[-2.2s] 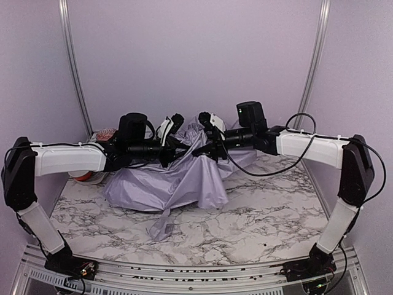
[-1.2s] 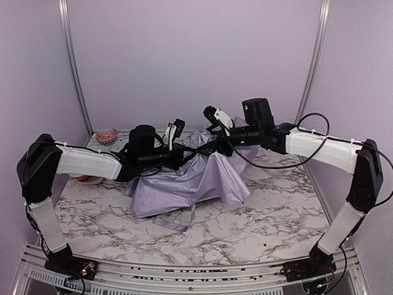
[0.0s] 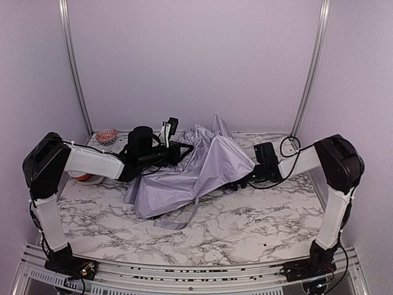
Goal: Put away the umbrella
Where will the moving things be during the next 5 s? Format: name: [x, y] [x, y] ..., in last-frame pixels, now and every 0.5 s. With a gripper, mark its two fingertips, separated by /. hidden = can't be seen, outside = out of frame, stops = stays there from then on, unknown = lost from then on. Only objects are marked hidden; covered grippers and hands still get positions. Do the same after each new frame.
lavender folding umbrella: [191, 171] [188, 167] [197, 143] [205, 120] [206, 111] [205, 109] [206, 106] [212, 104] [218, 105] [213, 122] [193, 131]
robot's left gripper: [192, 148]/[192, 148] [188, 144]/[188, 144] [159, 112]/[177, 118] [190, 159]/[195, 171] [199, 165]/[205, 178] [185, 163]/[192, 179] [201, 172]/[203, 181] [188, 175]/[188, 175] [178, 173]/[178, 173] [166, 172]/[166, 172] [170, 173]/[170, 173]
robot's right gripper: [219, 183]/[225, 174] [217, 177]/[217, 176] [233, 149]/[233, 149] [238, 129]/[239, 128] [236, 125]/[237, 124] [236, 123]/[237, 123] [237, 120]/[237, 119] [248, 115]/[249, 114] [253, 114]/[254, 113] [250, 129]/[250, 128] [223, 151]/[223, 150]

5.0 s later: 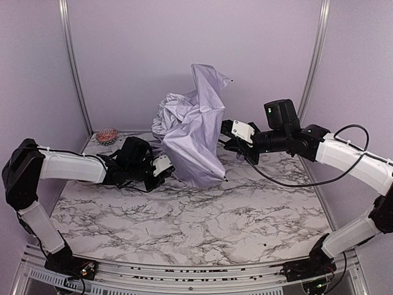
lavender folding umbrella: [193, 129] [190, 161] [191, 200] [190, 218] [188, 222] [186, 221] [185, 220] [185, 220] [185, 220] [185, 222] [186, 224]
robot's left gripper: [170, 175]/[170, 175] [181, 155]/[181, 155] [187, 156]/[187, 156] [181, 156]/[182, 158] [156, 125]/[171, 141] [144, 112]/[161, 130] [152, 161]/[165, 181] [123, 141]/[145, 150] [115, 150]/[140, 156] [117, 152]/[141, 158] [116, 153]/[140, 160]
robot's right gripper: [224, 148]/[224, 147] [220, 198]/[220, 197] [224, 222]/[224, 221] [222, 233]/[222, 232] [223, 236]/[222, 235] [220, 232]/[220, 229] [220, 209]/[228, 182] [193, 132]/[200, 123] [147, 171]/[153, 161] [149, 180]/[153, 175] [142, 193]/[145, 187]

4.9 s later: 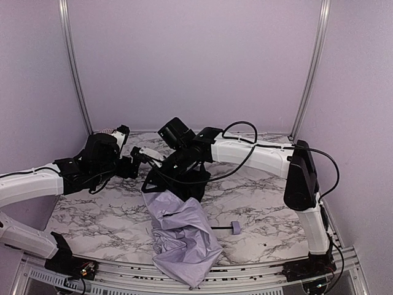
lavender folding umbrella: [185, 224] [186, 224] [186, 216] [188, 215] [190, 215] [191, 212] [192, 206] [192, 203] [191, 199] [194, 198] [193, 196]
robot's left gripper: [117, 152]/[141, 159] [108, 152]/[132, 158] [142, 163]/[158, 177] [175, 166]/[182, 198] [203, 173]/[204, 191] [196, 174]/[196, 174] [193, 174]/[193, 174] [188, 168]/[189, 169] [155, 129]/[171, 144] [189, 184]/[191, 213] [192, 200]/[192, 200]
robot's right gripper: [143, 191]/[147, 185] [144, 193]/[144, 193] [201, 144]/[202, 144] [206, 155]/[206, 155] [205, 179]/[205, 179] [204, 172]/[207, 172] [212, 174]/[220, 172] [203, 200]/[203, 200] [205, 190]/[205, 190] [206, 180]/[206, 180] [208, 176]/[214, 175]

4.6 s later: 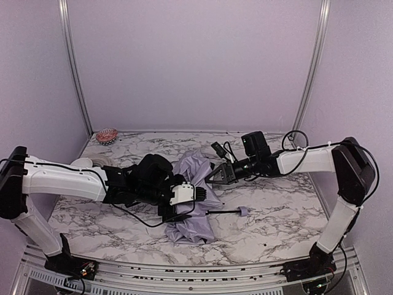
lavender folding umbrella: [194, 198] [193, 195] [192, 193] [193, 192] [193, 196] [192, 185] [193, 178] [195, 185] [196, 192] stops
robot's left gripper: [190, 189]/[190, 216] [190, 198]/[190, 199] [186, 193]/[186, 193] [185, 191]/[185, 192] [184, 163]/[184, 164] [189, 172]/[189, 172] [185, 179]/[186, 180] [188, 193]/[189, 196] [175, 151]/[180, 178] [172, 161]/[179, 175] [178, 175]/[178, 175]
robot's right gripper: [206, 180]/[206, 180] [216, 172]/[224, 166] [228, 221]/[226, 199] [223, 204]/[221, 195] [220, 211]/[220, 208] [222, 221]/[219, 208] [224, 195]/[227, 175] [215, 140]/[224, 128] [211, 147]/[220, 139] [198, 145]/[204, 142] [204, 155]/[204, 155]

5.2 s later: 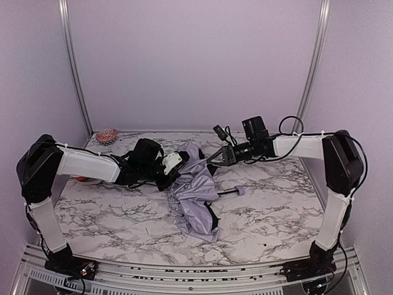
robot's left gripper: [179, 175]/[179, 175] [189, 171]/[189, 171] [190, 185]/[190, 185] [180, 182]/[184, 192] [189, 160]/[195, 186] [187, 183]/[188, 188] [184, 183]/[185, 186] [186, 185]/[187, 188] [185, 165]/[191, 181] [187, 170]/[194, 179] [196, 189]/[201, 197]
robot's right gripper: [208, 162]/[208, 162] [194, 154]/[194, 154] [193, 155]/[193, 155] [194, 181]/[194, 181] [192, 181]/[192, 181] [194, 181]/[195, 181] [215, 172]/[217, 165] [205, 221]/[203, 202] [197, 215]/[197, 215] [193, 209]/[193, 209] [188, 176]/[188, 176]

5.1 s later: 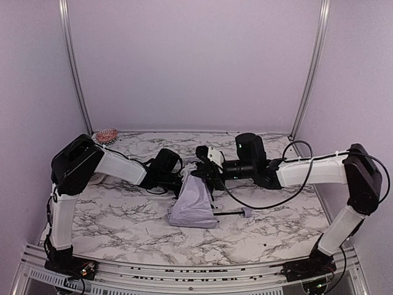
robot's left gripper: [196, 189]/[201, 197] [194, 186]/[200, 194] [178, 165]/[189, 175] [172, 149]/[187, 161] [173, 167]/[185, 176] [190, 185]/[199, 195] [190, 184]/[198, 195] [177, 177]/[189, 188] [162, 137]/[178, 152] [172, 157]/[182, 177] [186, 166]/[194, 175]
robot's right gripper: [192, 173]/[193, 173] [203, 192]/[203, 192] [200, 202]/[200, 201] [201, 201]/[201, 201] [193, 185]/[193, 185] [188, 174]/[188, 173] [203, 183]/[203, 183] [201, 192]/[201, 192] [201, 192]/[201, 192] [201, 186]/[201, 186] [195, 172]/[195, 172]

